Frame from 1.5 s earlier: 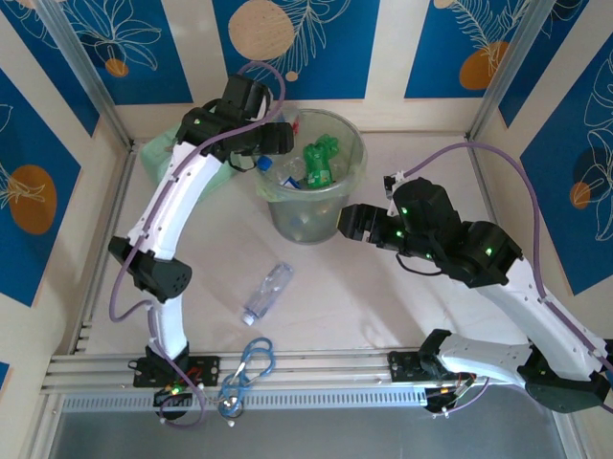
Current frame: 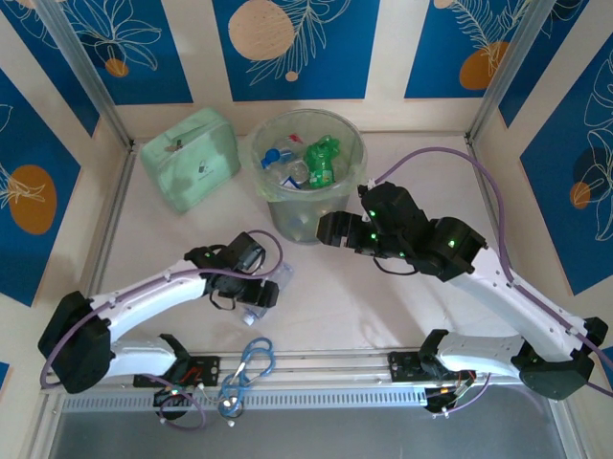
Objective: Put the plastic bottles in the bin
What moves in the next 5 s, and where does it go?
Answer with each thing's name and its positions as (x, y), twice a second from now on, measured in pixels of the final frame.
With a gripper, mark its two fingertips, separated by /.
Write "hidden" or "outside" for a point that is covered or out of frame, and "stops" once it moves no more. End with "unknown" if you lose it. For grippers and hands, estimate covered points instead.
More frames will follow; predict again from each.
clear plastic bottle with white cap: (267, 293) (267, 292) (268, 274) (265, 215) (310, 142) (323, 156) (330, 164) (331, 166) (330, 167) (326, 170) (319, 173)
robot's left gripper: (242, 292)/(271, 299) (248, 299)/(270, 304) (255, 293)/(270, 297) (253, 234)/(270, 239) (287, 151)/(305, 163) (292, 136)/(313, 156) (291, 141)/(316, 163) (263, 149)/(288, 160) (217, 213)/(240, 217) (214, 220)/(238, 222) (212, 220)/(238, 220)
robot's right gripper: (323, 228)/(352, 233) (320, 232)/(350, 238) (337, 228)/(364, 240) (347, 224)/(373, 238) (360, 227)/(385, 241) (369, 228)/(394, 243) (369, 227)/(394, 244) (355, 163)/(364, 169) (347, 138)/(354, 142) (340, 146)/(349, 151) (330, 134)/(342, 137)

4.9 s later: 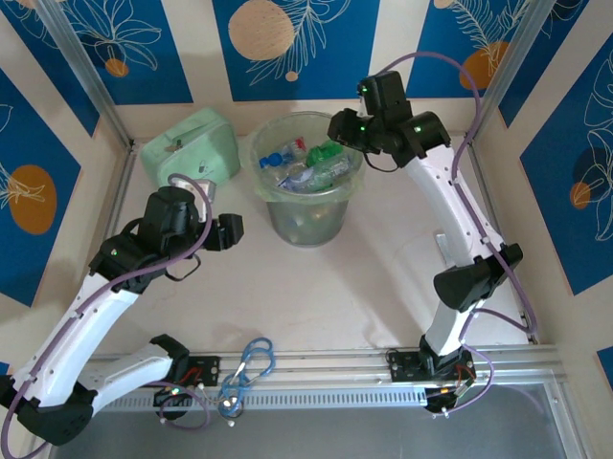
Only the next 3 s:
clear plastic bottle with white cap: (323, 172) (304, 176) stops
robot's left gripper: (212, 220)/(238, 221) (210, 220)/(235, 218) (194, 218)/(229, 211) (172, 221)/(210, 213) (170, 230)/(206, 230) (161, 226)/(195, 220) (174, 220)/(208, 218)
robot's right gripper: (335, 131)/(348, 134) (333, 158)/(344, 161) (334, 143)/(347, 146) (377, 237)/(415, 241) (424, 236)/(459, 251) (414, 220)/(446, 230) (393, 215)/(425, 217)

